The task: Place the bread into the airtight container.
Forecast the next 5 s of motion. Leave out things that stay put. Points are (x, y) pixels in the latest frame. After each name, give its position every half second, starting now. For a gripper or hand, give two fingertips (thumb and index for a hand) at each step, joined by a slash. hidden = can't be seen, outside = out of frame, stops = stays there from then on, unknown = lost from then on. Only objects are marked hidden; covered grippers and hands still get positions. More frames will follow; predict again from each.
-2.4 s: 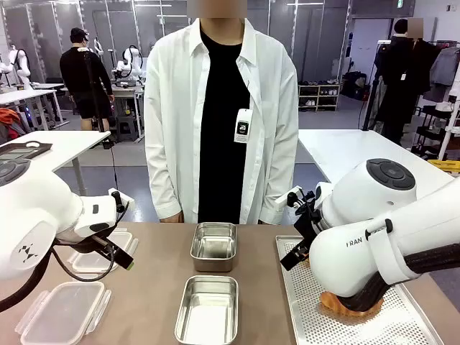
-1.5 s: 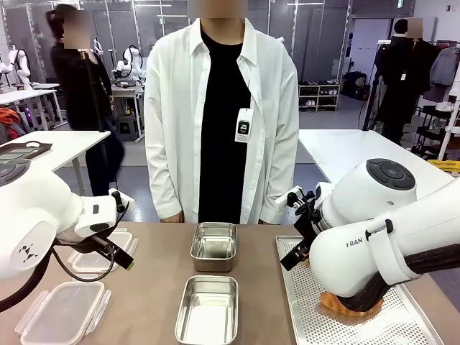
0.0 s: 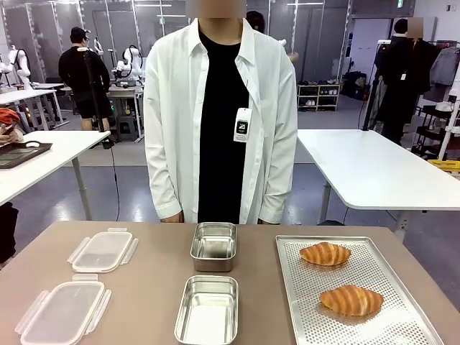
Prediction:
golden croissant: (351, 300) (351, 300) (351, 300) (351, 300) (351, 300) (351, 300) (351, 300) (351, 300) (351, 300) (351, 300) (353, 282)
robot's right gripper: outside outside outside (435, 172)/outside (389, 221)/(410, 258) (368, 251)/(383, 283) (358, 269)/(367, 298) (356, 279)/(364, 308) (354, 288)/(361, 315) (352, 295)/(357, 313) (354, 290)/(359, 307)

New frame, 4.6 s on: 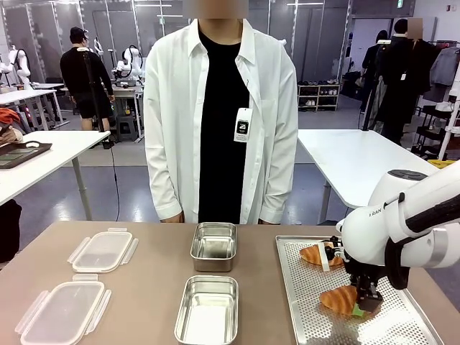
golden croissant: (351, 300) (354, 277) (334, 262) (285, 265) (229, 281) (209, 284) (214, 282) (223, 282) (215, 297) (209, 313) (206, 318)
robot's right gripper: (353, 297)/(356, 312) (355, 284)/(360, 302) (344, 247)/(347, 264) (286, 261)/(284, 281) (229, 277)/(222, 298) (217, 275)/(209, 297) (218, 276)/(210, 297) (233, 278)/(213, 290) (225, 295)/(201, 296) (228, 307)/(190, 307) (225, 306)/(186, 306)

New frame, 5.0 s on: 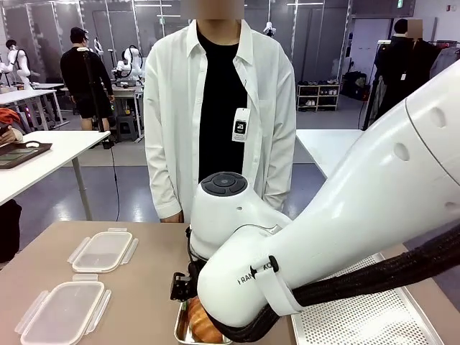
clear plastic lid: (63, 313) (63, 313) (63, 313) (63, 313) (63, 313) (63, 313) (63, 313) (73, 310) (131, 301) (208, 306) (207, 308)
hand on the left: (181, 224)/(176, 233) (182, 224)/(177, 233) (182, 224)/(177, 233) (182, 224)/(177, 233) (182, 224)/(177, 233) (187, 218)/(184, 227) (156, 236)/(148, 244) (121, 281)/(98, 288) (130, 266)/(113, 277) (179, 293)/(171, 305) (184, 299)/(178, 317)
hand on the right: outside outside outside outside outside (256, 217)/(259, 227) (254, 224)/(250, 236) (246, 252)/(240, 267) (241, 273)/(241, 291) (240, 300)/(251, 316) (229, 296)/(237, 317)
robot's right gripper: (225, 306)/(186, 306) (225, 306)/(187, 306) (225, 306)/(187, 306) (225, 305)/(187, 306) (245, 265)/(204, 269) (331, 213)/(295, 220) (366, 200)/(339, 210) (356, 219)/(334, 228) outside outside outside

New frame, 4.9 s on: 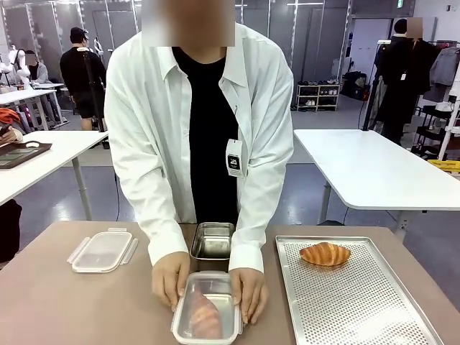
hand on the left: (181, 295)/(175, 310) (194, 314)/(191, 344) (207, 341)/(193, 344) (164, 291)/(159, 313) (151, 242)/(152, 251) (192, 216)/(190, 223) (174, 220)/(172, 227) (156, 224)/(153, 231) (154, 225)/(151, 233) (163, 226)/(159, 233) (172, 226)/(168, 234)
hand on the right: (236, 303)/(245, 321) (203, 270)/(206, 300) (203, 296)/(208, 308) (312, 188)/(326, 204) outside (290, 224)/(293, 233) (264, 224)/(269, 233) (239, 225)/(244, 233) outside outside outside
robot's right gripper: outside outside outside outside outside (446, 213)/(439, 231) (366, 202)/(369, 225) (343, 210)/(352, 231) (343, 209)/(351, 230) (331, 222)/(339, 243) (326, 234)/(333, 254)

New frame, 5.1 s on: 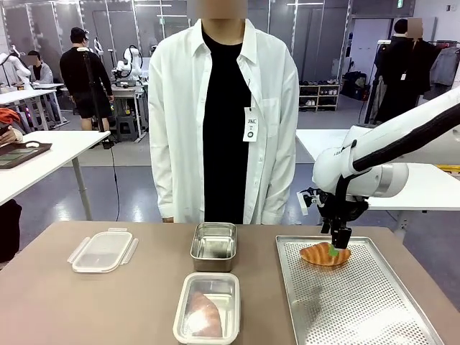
golden croissant: (325, 254) (325, 254) (325, 254) (324, 253) (324, 241) (313, 229) (267, 226) (225, 230) (217, 231) (216, 224) (216, 231)
robot's right gripper: (325, 235)/(332, 254) (322, 236)/(329, 256) (325, 243)/(329, 262) (324, 252)/(327, 262) (324, 240)/(326, 249) (315, 226)/(316, 234) (267, 224)/(266, 231) (225, 229)/(223, 237) (220, 231)/(218, 238) (219, 223)/(213, 229) (213, 216)/(201, 215)

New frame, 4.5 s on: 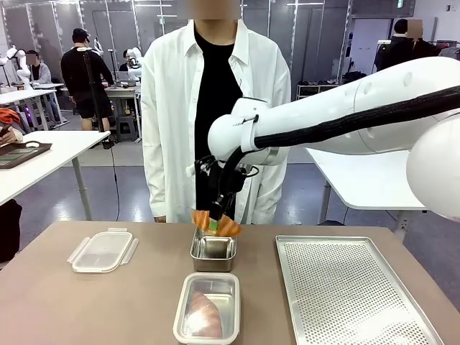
golden croissant: (216, 224) (216, 231) (217, 239) (217, 243) (216, 246) (211, 249) stops
clear plastic lid: (103, 252) (103, 252) (103, 252) (103, 252) (103, 252) (103, 252) (103, 252) (103, 252) (102, 251) (101, 250) (119, 235)
hand on the left: (166, 226)/(162, 234) (166, 226)/(162, 234) (166, 226)/(162, 234) (166, 226)/(162, 234) (166, 226)/(162, 234) (166, 226)/(162, 234) (166, 226)/(162, 234) (166, 226)/(162, 234) (153, 233)/(146, 238) (140, 241)/(130, 243) (141, 215)/(129, 220)
robot's right gripper: (219, 223)/(213, 229) (213, 216)/(201, 215) (224, 235)/(208, 234) (223, 240)/(199, 239) (226, 238)/(198, 237) (225, 238)/(197, 236) (225, 238)/(197, 236) (228, 234)/(200, 233) (277, 196)/(250, 198) (369, 172)/(348, 170) outside/(453, 107)

